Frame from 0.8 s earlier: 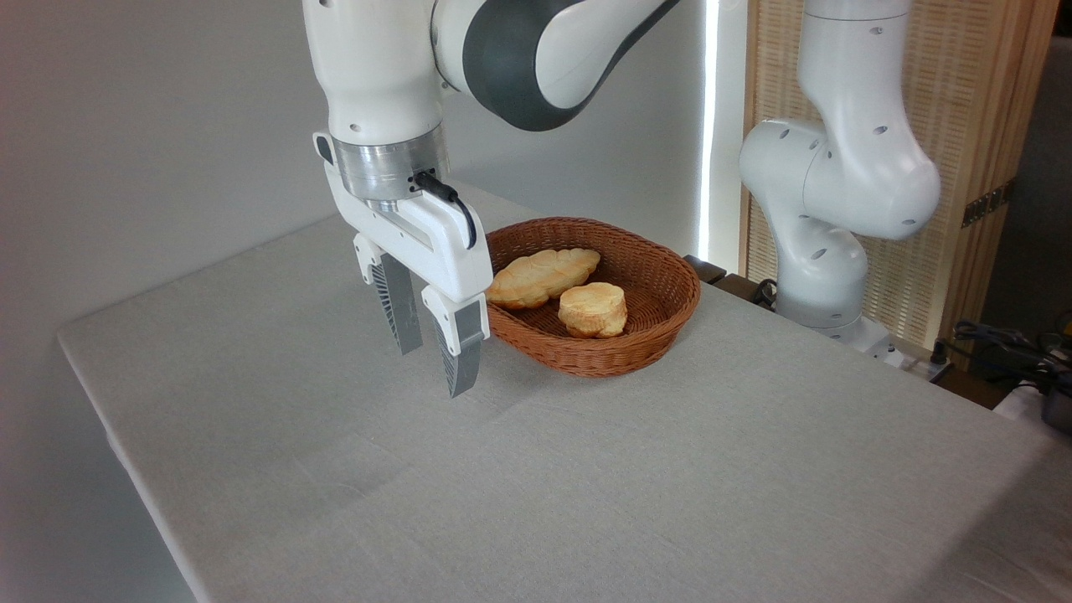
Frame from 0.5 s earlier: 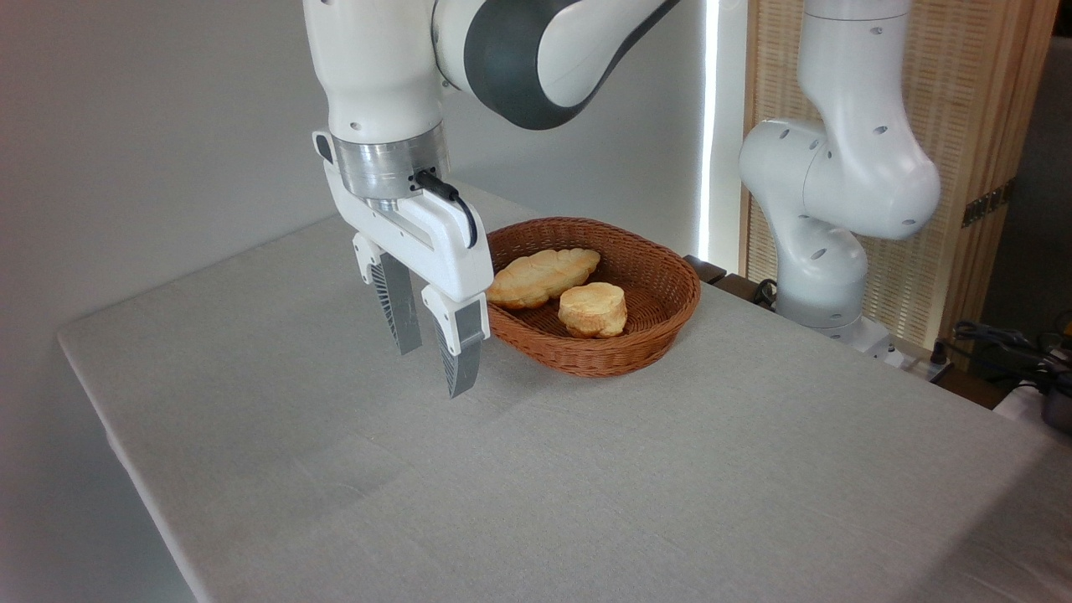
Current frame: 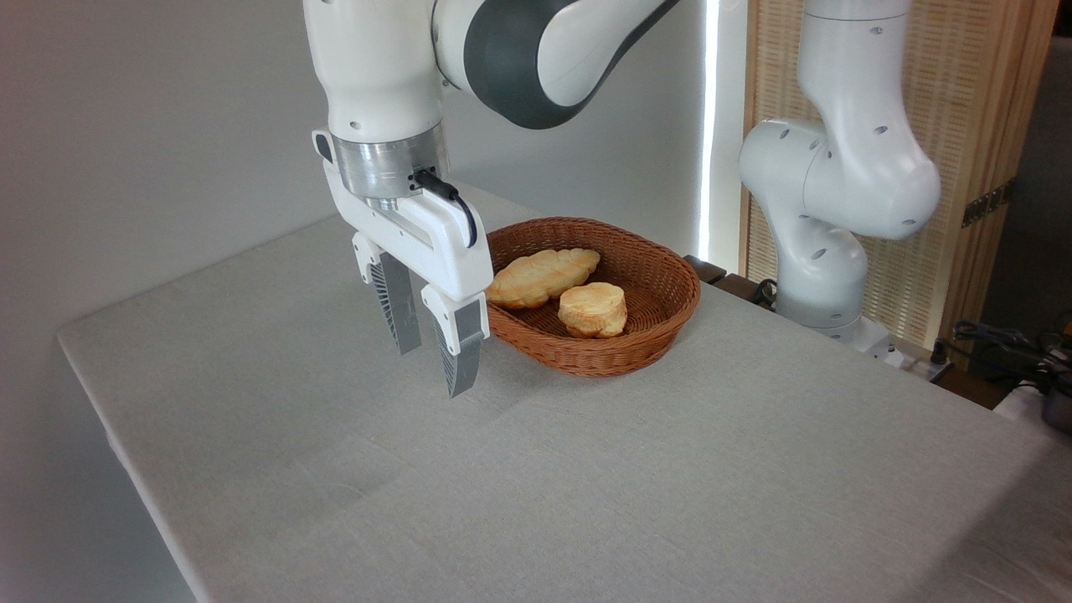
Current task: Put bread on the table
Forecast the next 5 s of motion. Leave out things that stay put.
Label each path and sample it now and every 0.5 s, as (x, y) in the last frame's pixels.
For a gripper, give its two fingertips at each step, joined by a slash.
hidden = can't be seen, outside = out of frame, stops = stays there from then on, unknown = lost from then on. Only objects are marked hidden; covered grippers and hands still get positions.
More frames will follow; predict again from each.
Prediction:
robot gripper: (410, 350)/(461, 392) (410, 350)/(461, 392) (410, 350)/(461, 392) (410, 350)/(461, 392) (410, 350)/(461, 392) (410, 350)/(461, 392) (410, 350)/(461, 392) (410, 350)/(461, 392) (410, 350)/(461, 392) (410, 350)/(460, 392) (425, 331)/(471, 371)

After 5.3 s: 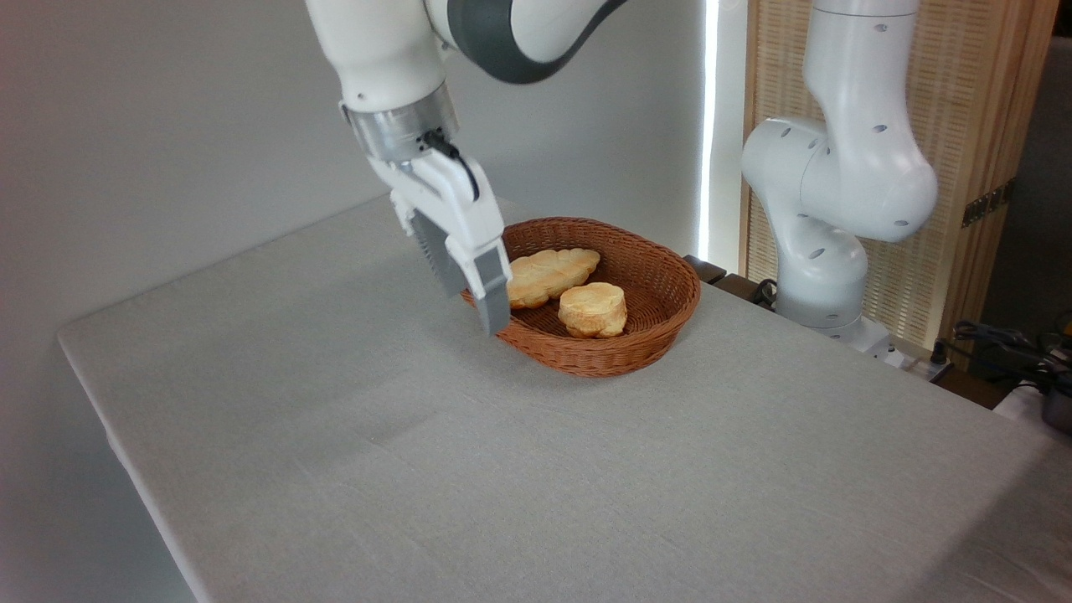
round bread bun: (593, 310) (593, 310) (593, 310) (592, 310) (590, 310) (571, 314) (524, 325) (477, 335) (448, 348) (445, 364) (442, 380)
robot gripper: (457, 293)/(498, 330) (523, 261)/(556, 295) (563, 276)/(590, 310) (578, 291)/(602, 322) (587, 303)/(603, 329) (569, 308)/(582, 330) (521, 316)/(534, 338) (473, 324)/(486, 347) (437, 329)/(455, 355) (420, 329)/(449, 362) (404, 330)/(442, 370)

